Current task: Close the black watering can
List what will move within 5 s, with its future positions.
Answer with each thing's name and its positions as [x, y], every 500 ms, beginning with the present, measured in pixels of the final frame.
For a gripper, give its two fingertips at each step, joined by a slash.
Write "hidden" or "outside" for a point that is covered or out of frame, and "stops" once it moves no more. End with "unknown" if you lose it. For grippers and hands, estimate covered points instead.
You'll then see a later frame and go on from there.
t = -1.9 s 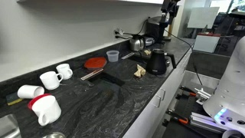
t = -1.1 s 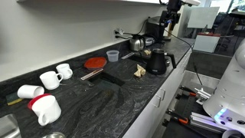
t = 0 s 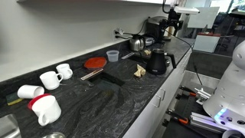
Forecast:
gripper: [174, 35]/[163, 35] [173, 47]/[163, 46] [172, 49]/[161, 49] [172, 50]/[161, 49] [172, 53]/[162, 52] [172, 55]/[161, 54] [173, 58]/[162, 56] [173, 59]/[162, 57] [171, 59]/[161, 58] [172, 61]/[161, 60] [169, 61]/[163, 60]

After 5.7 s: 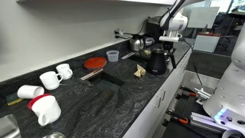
round lid with black knob: [165, 59] [165, 55] [165, 51] [164, 48] [164, 45] [164, 43] [163, 42] [163, 41] [163, 40] [162, 41] [162, 43]
gripper: [168, 59]/[163, 58] [168, 54]/[164, 53] [168, 50]/[164, 49] [167, 47]/[163, 46] [167, 44]/[163, 43] [167, 42]/[162, 40] [165, 39]/[161, 38] [165, 39]/[160, 38] [163, 38]/[159, 38] [164, 37]/[160, 37] [163, 41]/[158, 41]

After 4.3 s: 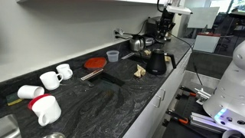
round lid with black knob: [162, 40] [162, 42] [161, 44] [159, 46] [158, 48] stops
gripper: [163, 36]/[159, 36] [164, 40]/[159, 40] [162, 42]/[158, 42] [160, 44]/[156, 44] [159, 45]/[155, 45] [159, 46]/[155, 46] [159, 46]/[155, 46] [160, 45]/[156, 46] stops

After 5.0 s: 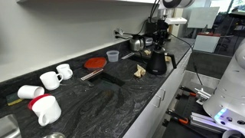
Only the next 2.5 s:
gripper: [161, 47]/[157, 47] [161, 48]/[157, 49] [162, 47]/[156, 49] [162, 47]/[155, 49] [167, 42]/[159, 43] [171, 40]/[163, 41]

